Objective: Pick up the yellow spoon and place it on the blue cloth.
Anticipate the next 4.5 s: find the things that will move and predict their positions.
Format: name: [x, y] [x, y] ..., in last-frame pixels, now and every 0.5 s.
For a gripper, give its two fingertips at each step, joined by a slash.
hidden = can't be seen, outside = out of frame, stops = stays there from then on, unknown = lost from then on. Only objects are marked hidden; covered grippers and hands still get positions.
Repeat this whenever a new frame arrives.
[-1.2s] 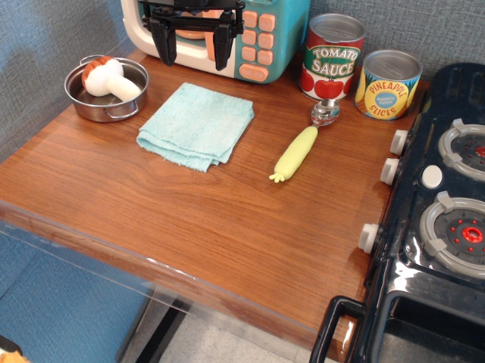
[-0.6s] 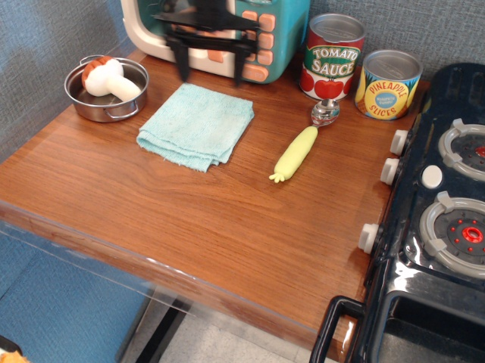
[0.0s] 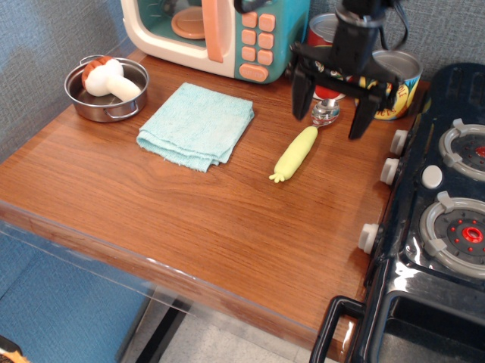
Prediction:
yellow-handled spoon: [305, 141] [303, 140] [297, 137] [290, 134] [231, 116] [171, 104] [177, 121] [182, 126] stops
black robot gripper: [299, 119]/[354, 139] [268, 129]/[316, 149] [269, 137]/[307, 152] [270, 144]/[297, 155] [213, 129]/[237, 137] [152, 116]/[175, 125] [153, 125]/[181, 135] [149, 118]/[190, 132] [146, 111]/[191, 128] [146, 108]/[189, 126]

